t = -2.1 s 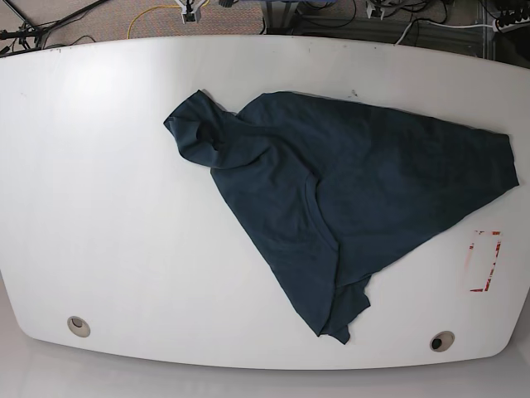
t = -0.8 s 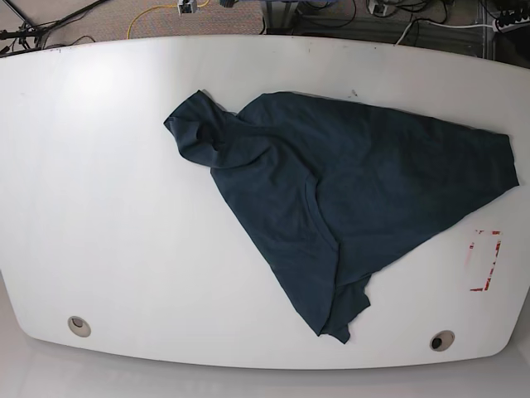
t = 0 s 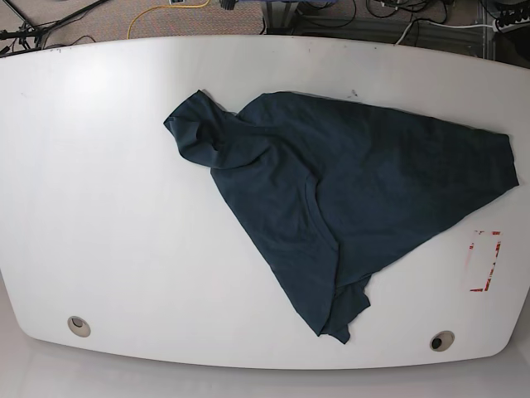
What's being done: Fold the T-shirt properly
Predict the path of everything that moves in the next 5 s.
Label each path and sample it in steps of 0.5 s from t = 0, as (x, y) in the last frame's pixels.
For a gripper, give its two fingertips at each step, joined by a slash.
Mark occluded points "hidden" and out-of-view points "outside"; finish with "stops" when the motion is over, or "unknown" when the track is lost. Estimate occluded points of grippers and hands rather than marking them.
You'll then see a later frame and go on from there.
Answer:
robot's left gripper: outside (398, 1)/outside (404, 8)/(378, 1) (415, 10)/(388, 4) (422, 17)/(393, 10) (445, 33)/(414, 26) (451, 38)/(419, 31) (472, 57)/(438, 52) (488, 118)/(450, 117) (502, 133)/(464, 130) (498, 145)/(461, 142)
robot's right gripper: outside outside outside outside outside outside (174, 4)/(170, 5) (174, 31)/(167, 32) (192, 62)/(163, 64) (187, 56)/(158, 59) (182, 99)/(157, 101)

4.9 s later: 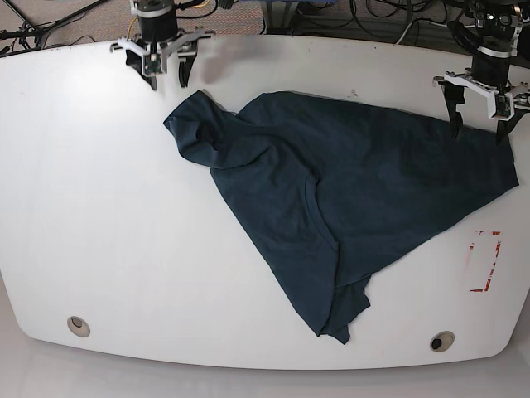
robot's left gripper: (497, 145)/(460, 141) (496, 138)/(459, 136) (498, 143)/(461, 141) (499, 145)/(461, 142) (500, 145)/(462, 142) (500, 145)/(462, 143) (501, 146)/(462, 144) (508, 145)/(470, 143) (524, 142)/(486, 141) (516, 142)/(478, 141) (521, 140)/(483, 140)
robot's right gripper: (181, 82)/(155, 83) (185, 127)/(158, 131) (190, 161)/(161, 167) (213, 194)/(183, 199) (232, 192)/(203, 198) (224, 218)/(196, 224) (230, 230)/(203, 235) (242, 208)/(223, 213) (256, 193)/(232, 200) (250, 181)/(226, 187) (246, 187)/(222, 194)

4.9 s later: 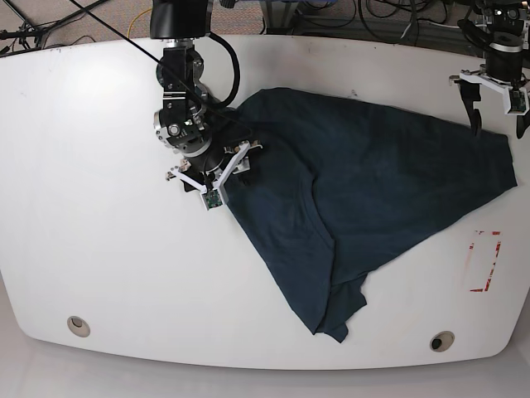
dark blue T-shirt: (341, 182) (344, 184) (348, 187) (349, 185) (342, 175) (339, 170) (335, 165) (333, 164) (329, 163) (324, 163) (323, 163)
robot's left gripper: (519, 141)/(481, 140) (528, 139)/(492, 140) (526, 140)/(488, 140) (528, 145)/(492, 144) (528, 149)/(492, 150) outside/(504, 171) (527, 159)/(495, 165) (523, 158)/(491, 166) (519, 168)/(484, 174) (513, 166)/(479, 170) (505, 170)/(473, 178)
robot's right gripper: (245, 186)/(220, 193) (256, 184)/(232, 192) (264, 197)/(247, 202) (258, 198)/(256, 199) (248, 185)/(246, 186) (243, 167)/(241, 168) (246, 168)/(244, 169) (243, 173)/(241, 174) (235, 174)/(233, 175) (229, 174)/(227, 175) (229, 174)/(227, 175)

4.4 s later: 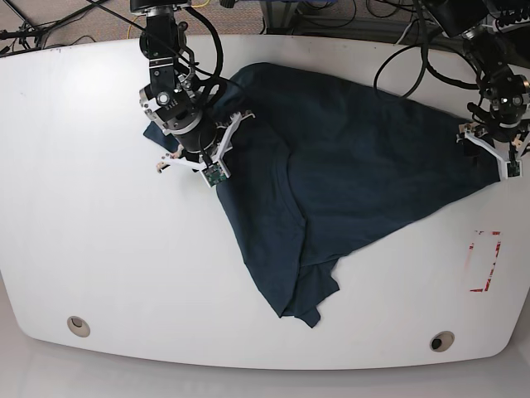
dark blue T-shirt: (325, 163) (324, 163) (322, 163) (321, 163) (321, 165) (321, 166) (321, 167) (322, 179) (333, 213) (344, 247) (340, 266)
robot's left gripper: (514, 168)/(479, 172) (507, 172)/(475, 179) (491, 177)/(470, 182) (476, 182)/(463, 184) (466, 184)/(462, 184) (467, 180)/(466, 180) (483, 201)/(482, 201) (490, 223)/(489, 223) (506, 263)/(504, 263) (512, 287)/(510, 288) (517, 307)/(515, 307)
robot's right gripper: (229, 174)/(227, 175) (228, 174)/(226, 175) (229, 173)/(227, 174) (230, 172)/(227, 173) (229, 172)/(227, 173) (229, 171)/(227, 172) (230, 174)/(228, 175) (226, 183)/(224, 184) (214, 227)/(212, 228) (195, 272)/(192, 273) (178, 292)/(176, 293)

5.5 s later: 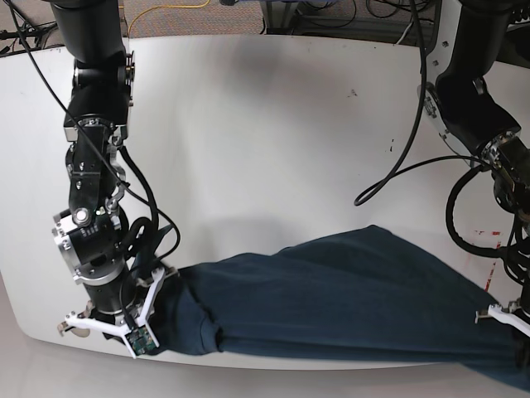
dark blue T-shirt: (335, 304) (324, 332) (321, 318) (322, 261) (321, 201) (308, 176) (301, 167) (300, 165) (296, 163) stops
robot's left gripper: (527, 359)/(526, 360) outside outside (515, 308)/(513, 308) (508, 254)/(506, 254) (497, 198)/(496, 198) (485, 164)/(484, 164) (485, 152)/(484, 152) (474, 159)/(473, 158) (466, 165)/(465, 164) (471, 145)/(470, 144)
robot's right gripper: (139, 337)/(137, 338) (117, 382)/(114, 382) (120, 352)/(117, 353) (138, 259)/(136, 260) (150, 215)/(147, 216) (151, 170)/(149, 171) (162, 155)/(160, 155) (164, 148)/(162, 148) (165, 138)/(163, 138) (173, 138)/(154, 142) (178, 138)/(155, 142)

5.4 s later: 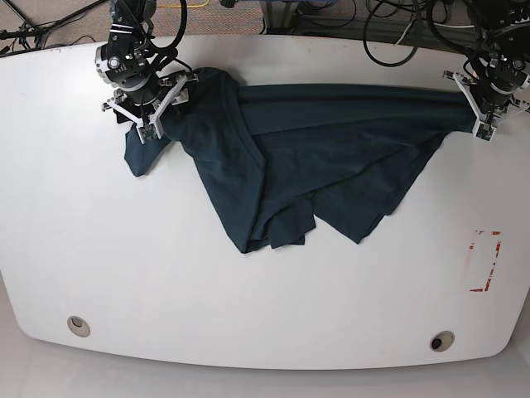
dark blue T-shirt: (295, 148) (301, 145) (298, 145) (301, 146) (310, 152) (316, 155) stops
robot's right gripper: (179, 117)/(150, 124) (176, 122)/(138, 132) (132, 121)/(92, 121) (142, 113)/(105, 110) (164, 132)/(126, 132) (163, 134)/(125, 136) (156, 144)/(115, 147) (153, 159)/(111, 164) (149, 173)/(109, 176) (167, 188)/(128, 191) (184, 193)/(146, 195)

